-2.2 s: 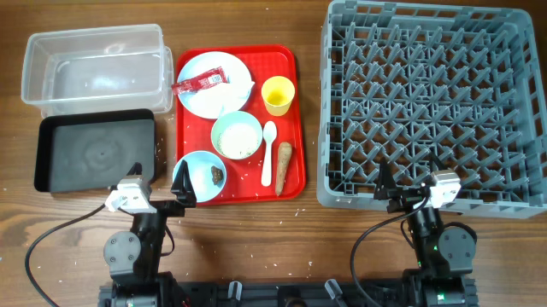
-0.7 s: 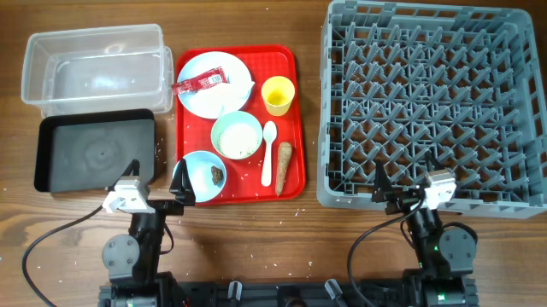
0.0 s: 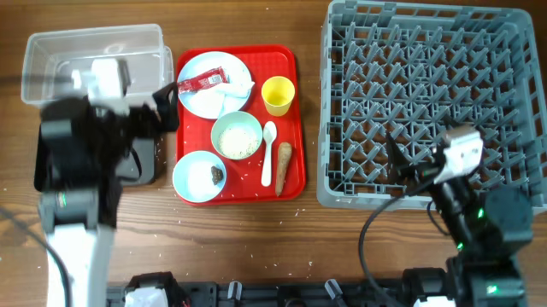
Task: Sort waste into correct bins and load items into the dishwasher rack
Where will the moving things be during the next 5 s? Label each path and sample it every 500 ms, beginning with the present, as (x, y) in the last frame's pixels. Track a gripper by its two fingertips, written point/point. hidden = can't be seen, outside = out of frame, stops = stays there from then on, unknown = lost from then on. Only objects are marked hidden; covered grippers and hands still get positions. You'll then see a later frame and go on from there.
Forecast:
red wrapper: (199, 81) (199, 81) (199, 82) (208, 82) (197, 51) (150, 63) (112, 73) stops
crumpled white napkin: (222, 96) (222, 96) (222, 96) (220, 84) (203, 55) (163, 68) (130, 78) stops
yellow cup: (278, 96) (278, 96) (278, 96) (278, 96) (278, 96) (278, 96) (278, 96) (277, 96) (274, 90) (265, 59) (269, 52)
robot's left gripper: (128, 85)/(176, 85) (185, 55)/(225, 66) (201, 73)/(232, 87) (215, 81)/(222, 84) (197, 39)/(197, 39) (101, 57)/(112, 49) (116, 51)/(151, 31) (251, 81)/(281, 87) (267, 95)/(267, 95) (251, 61)/(251, 61) (282, 70)/(282, 70)
robot's right gripper: (388, 133)/(442, 116) (374, 113)/(420, 100) (360, 127)/(399, 122) (360, 130)/(398, 126) (360, 130)/(398, 127) (360, 129)/(398, 127) (359, 129)/(398, 127) (359, 126)/(398, 124) (359, 126)/(398, 124) (332, 89)/(355, 76) (308, 87)/(314, 58)

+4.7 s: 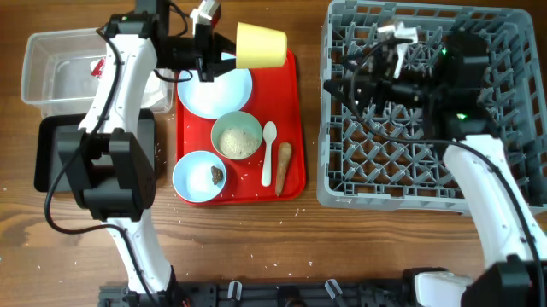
yellow cup: (261, 46) (275, 56) (289, 67) (303, 77) (301, 74) (300, 71) (302, 68) (352, 51) (390, 96) (383, 154) (372, 172)
robot's left gripper: (254, 56)/(254, 56) (296, 81)/(296, 81) (295, 86)/(296, 81) (295, 80)/(295, 80) (294, 78)/(294, 78) (293, 77)/(293, 77) (293, 76)/(293, 76) (293, 80)/(294, 76) (271, 87)/(276, 86) (234, 86)/(245, 86) (228, 86)/(249, 86)
robot's right gripper: (325, 84)/(338, 60) (306, 86)/(310, 62) (305, 85)/(307, 69) (310, 88)/(313, 64) (302, 85)/(306, 67) (298, 91)/(303, 70) (300, 86)/(303, 73) (353, 68)/(356, 59) (383, 110)/(405, 114) (383, 163)/(410, 170) (359, 167)/(400, 176)

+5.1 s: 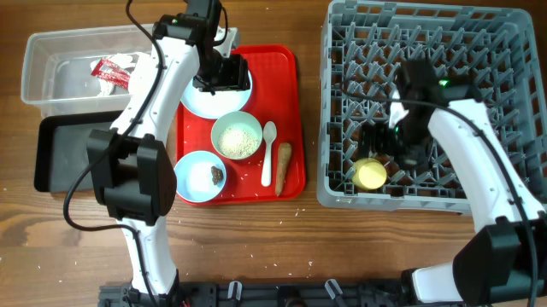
green bowl: (237, 135) (237, 135) (237, 135) (236, 135) (233, 134) (168, 130) (113, 121) (86, 112) (84, 110) (122, 114) (210, 112)
white rice: (238, 141) (238, 141) (238, 141) (236, 140) (233, 140) (167, 134) (111, 152) (92, 156) stops
robot's left gripper: (227, 86)/(249, 86) (192, 74)/(215, 71) (254, 120)/(270, 122) (255, 135)/(264, 137) (257, 146)/(257, 146) (190, 115)/(190, 115) (106, 108)/(106, 108) (65, 99)/(65, 99) (67, 98)/(67, 98) (137, 97)/(137, 96) (245, 112)/(245, 112)
robot's right gripper: (358, 155)/(400, 165) (301, 90)/(334, 91) (329, 82)/(362, 88) (330, 87)/(364, 92) stops

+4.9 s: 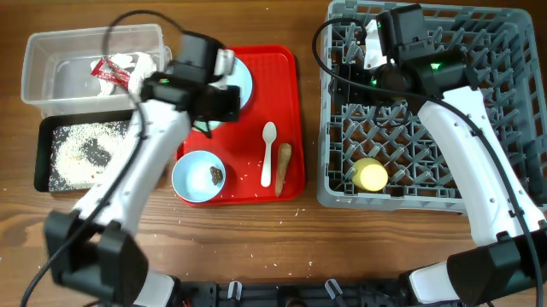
green bowl: (202, 108) (245, 126) stops
light blue bowl: (199, 177) (199, 177) (199, 177) (200, 178) (197, 173) (188, 161) (180, 148) (182, 145) (197, 156) (211, 165) (211, 165)
brown food scrap: (216, 175) (216, 175) (216, 175) (217, 178) (204, 177) (170, 170) (136, 164) (116, 159) hidden hidden hidden
robot's left gripper: (230, 105)/(230, 105) (259, 135)/(275, 140) (223, 157)/(244, 156) (228, 171)/(234, 171) (222, 153)/(223, 153) (125, 118)/(125, 118) (109, 107)/(109, 107) (216, 152)/(216, 152) (229, 165)/(253, 165) (193, 113)/(224, 109) (160, 109)/(190, 100)
robot's right gripper: (330, 88)/(365, 90) (331, 89)/(366, 90) (331, 89)/(366, 91) (331, 90)/(366, 91) (331, 90)/(366, 91) (331, 90)/(366, 91) (331, 90)/(366, 91) (331, 91)/(365, 91) (330, 91)/(366, 91) (308, 72)/(347, 74) (271, 85)/(302, 88)

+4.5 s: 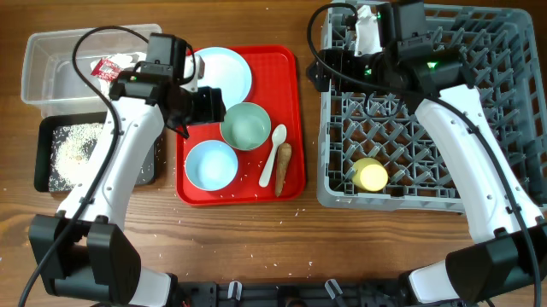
green bowl: (245, 126) (245, 126) (245, 126) (245, 126) (245, 126) (245, 126) (270, 89) hidden hidden (387, 15) (365, 31)
robot's left gripper: (193, 113)/(224, 109) (160, 109)/(190, 100) (139, 112)/(169, 97) (136, 115)/(170, 97) stops
robot's right gripper: (308, 72)/(347, 74) (271, 85)/(302, 88) (259, 106)/(287, 107) (258, 106)/(285, 106) (257, 104)/(284, 104) (256, 117)/(272, 118) (271, 119)/(271, 119) (402, 3)/(403, 3) (394, 23)/(394, 23) (394, 19)/(394, 19) (387, 25)/(388, 25)

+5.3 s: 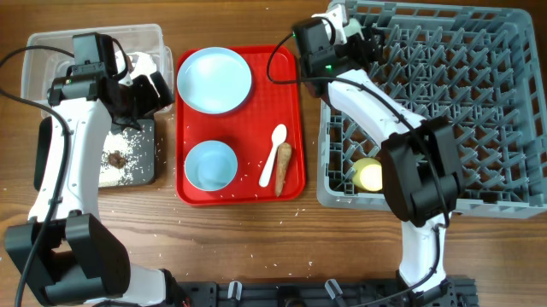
light blue bowl: (211, 165) (211, 165) (211, 165) (212, 162) (214, 158) (258, 125) (355, 75) (405, 71) hidden hidden (345, 126)
robot's right gripper: (355, 47)/(385, 34) (289, 58)/(332, 41) (222, 160)/(242, 157) (237, 159)/(239, 159) (235, 156)/(242, 157) (260, 136)/(261, 136) (412, 96)/(412, 96) (399, 74)/(399, 74) (374, 82)/(374, 82) (326, 109)/(362, 86) (246, 107)/(281, 97)

